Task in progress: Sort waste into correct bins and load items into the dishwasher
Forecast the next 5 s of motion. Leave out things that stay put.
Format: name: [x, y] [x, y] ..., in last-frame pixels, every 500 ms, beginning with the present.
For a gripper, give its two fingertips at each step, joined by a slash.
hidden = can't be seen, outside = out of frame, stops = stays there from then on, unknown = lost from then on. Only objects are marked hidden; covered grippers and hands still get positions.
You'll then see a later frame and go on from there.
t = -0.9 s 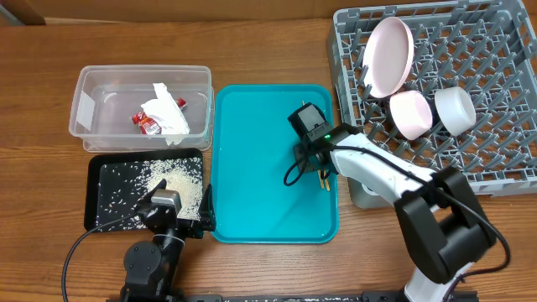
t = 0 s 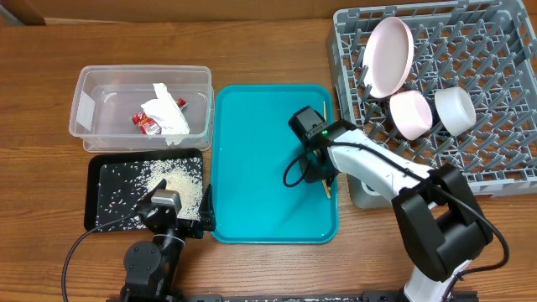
wooden chopstick: [317, 155] [345, 89] hidden hidden hidden hidden hidden hidden hidden hidden hidden
wooden chopstick: [326, 146] [326, 146] [326, 146] [326, 146] [322, 150] [335, 115] [357, 65] hidden hidden hidden hidden
robot's right gripper: [324, 170]/[324, 170] [367, 97]/[367, 97] [351, 127]/[367, 124] [314, 146]/[333, 140] [323, 156]/[326, 155] [320, 154]/[320, 154] [370, 89]/[370, 89] [361, 107]/[379, 104] [341, 149]/[389, 125] [404, 163]/[465, 148] [401, 165]/[452, 163]

